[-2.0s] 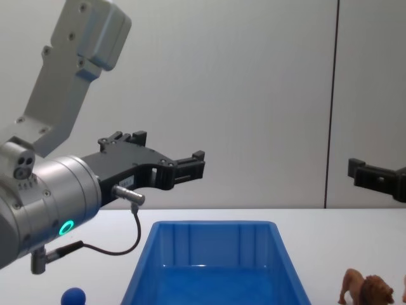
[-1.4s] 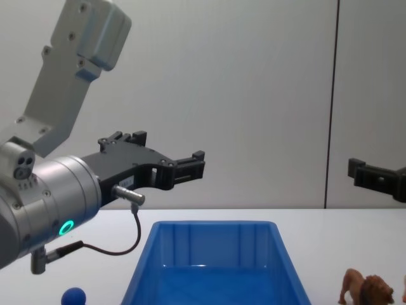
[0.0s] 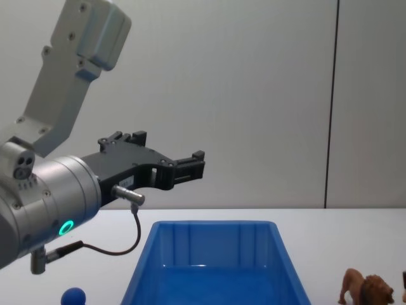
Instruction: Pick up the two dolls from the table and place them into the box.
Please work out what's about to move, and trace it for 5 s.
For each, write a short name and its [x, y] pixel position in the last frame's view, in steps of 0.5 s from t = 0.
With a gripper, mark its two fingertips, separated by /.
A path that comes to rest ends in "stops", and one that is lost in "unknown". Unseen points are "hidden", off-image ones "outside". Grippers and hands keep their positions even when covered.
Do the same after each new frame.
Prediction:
pink toy pig: [405, 290] [405, 290] [405, 283] [400, 233] [340, 209] [301, 217] [277, 247] [252, 278] [242, 290] stops
right gripper: [405, 279]/[405, 264] [405, 300]/[405, 284] [405, 297]/[405, 287] [396, 241]/[405, 233] [333, 210]/[353, 203] [303, 204]/[331, 195] [296, 214]/[329, 203] [288, 224]/[328, 211] [310, 242]/[355, 228] [336, 267]/[383, 251] [346, 298]/[392, 285]

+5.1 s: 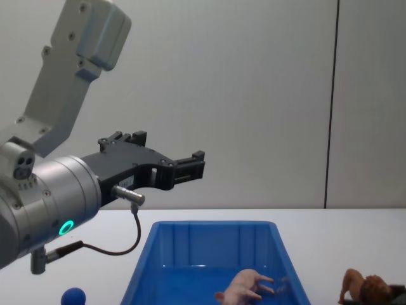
pink toy pig: [242, 290] [242, 290] [242, 290] [242, 290] [227, 285] [216, 281] stops
brown toy lion: [366, 291] [352, 265] [339, 239] [301, 203] [251, 261] [235, 304] stops
left gripper: [140, 137]/[199, 156] [140, 137]/[199, 156] [140, 137]/[199, 156] [140, 137]/[199, 156] [140, 137]/[199, 156] [140, 137]/[199, 156] [137, 138]/[196, 157] [111, 154]/[171, 173] [60, 197]/[123, 213] [36, 255]/[99, 270] [38, 287]/[96, 302]
right gripper: [348, 304]/[393, 292] [338, 277]/[375, 266] [328, 250]/[357, 239] [291, 213]/[318, 203] [247, 212]/[281, 198] [260, 217]/[299, 200] [298, 222]/[338, 203] [318, 226]/[359, 206] [325, 227]/[366, 207] stops

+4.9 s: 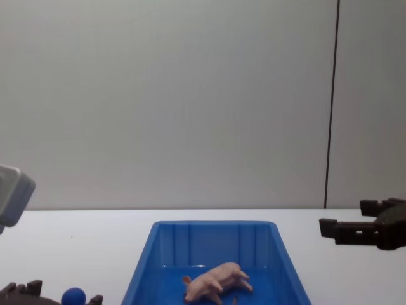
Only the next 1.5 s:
blue round-headed toy: [74, 299] [73, 296] [89, 271] [131, 212]
left gripper: [36, 286]/[96, 301] [49, 292]/[93, 303] [75, 271]/[107, 280] [120, 212]/[148, 220]

